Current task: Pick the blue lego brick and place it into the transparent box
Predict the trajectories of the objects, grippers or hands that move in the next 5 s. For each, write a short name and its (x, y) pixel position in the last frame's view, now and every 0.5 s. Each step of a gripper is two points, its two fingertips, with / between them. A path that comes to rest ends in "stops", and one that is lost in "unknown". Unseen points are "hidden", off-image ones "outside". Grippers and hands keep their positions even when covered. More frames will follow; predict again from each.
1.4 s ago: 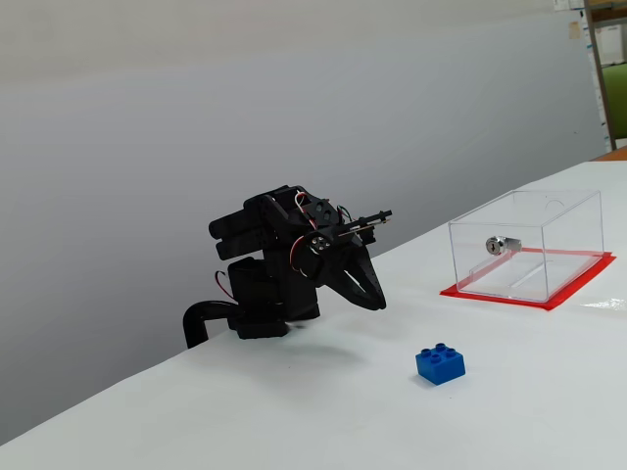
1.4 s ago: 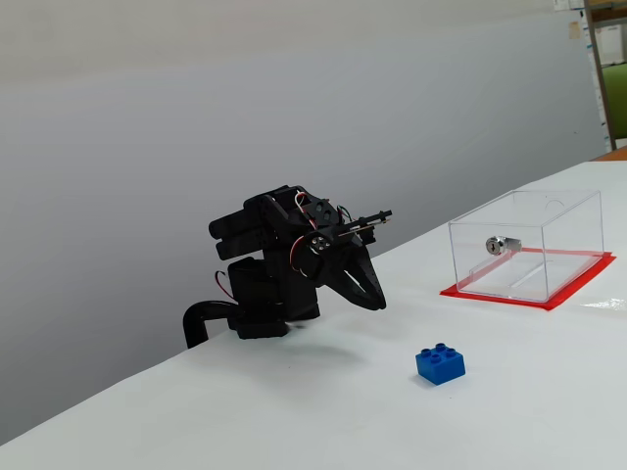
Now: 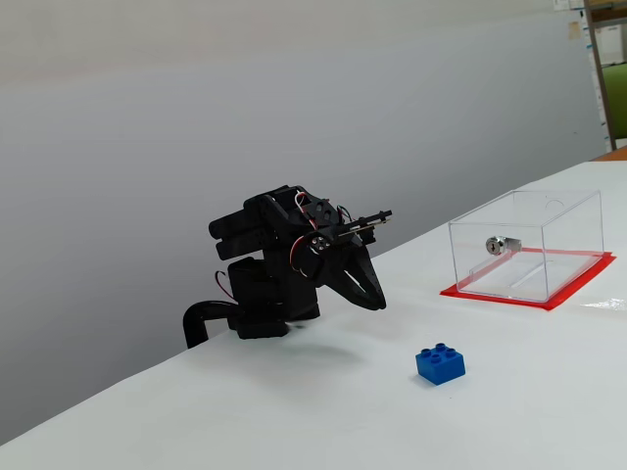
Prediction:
gripper: (379, 327)/(379, 327) (379, 327)/(379, 327) (379, 327)/(379, 327) (379, 327)/(379, 327) (379, 327)/(379, 327) (379, 327)/(379, 327) (380, 327)/(380, 327) (388, 292)/(388, 292) (390, 271)/(390, 271) (407, 289)/(406, 289) (391, 293)/(391, 293)

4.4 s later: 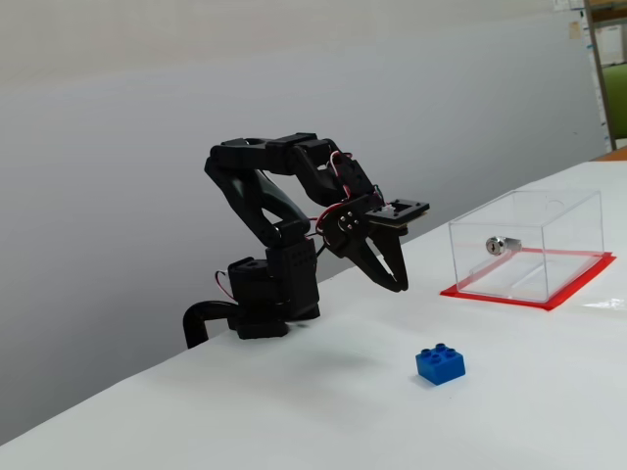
blue lego brick: (441, 364) (441, 364) (441, 364) (441, 364) (441, 364) (441, 364) (439, 365) (441, 364) (441, 362) (446, 218) (468, 165)
gripper: (401, 290)/(401, 290) (403, 287)/(403, 287) (390, 299)/(390, 299) (412, 315)/(394, 324) (441, 319)/(413, 334) (450, 343)/(422, 358) (454, 358)/(428, 374) (458, 356)/(432, 372) (457, 354)/(442, 363) (456, 214)/(442, 221) (478, 161)/(470, 166)

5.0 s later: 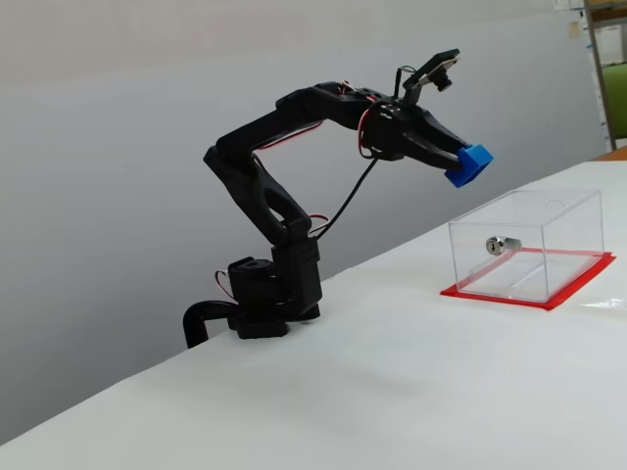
blue lego brick: (468, 165) (487, 140) (500, 150) (520, 158) (537, 200) (554, 243) (560, 260) stops
gripper: (478, 161)/(470, 166) (487, 135)/(489, 137) (497, 146)/(502, 148) (518, 154)/(525, 156) (518, 155)/(529, 159) (508, 144)/(508, 144) (464, 142)/(463, 142) (419, 178)/(419, 178) (414, 255)/(414, 255) (406, 293)/(405, 293) (387, 322)/(387, 322)

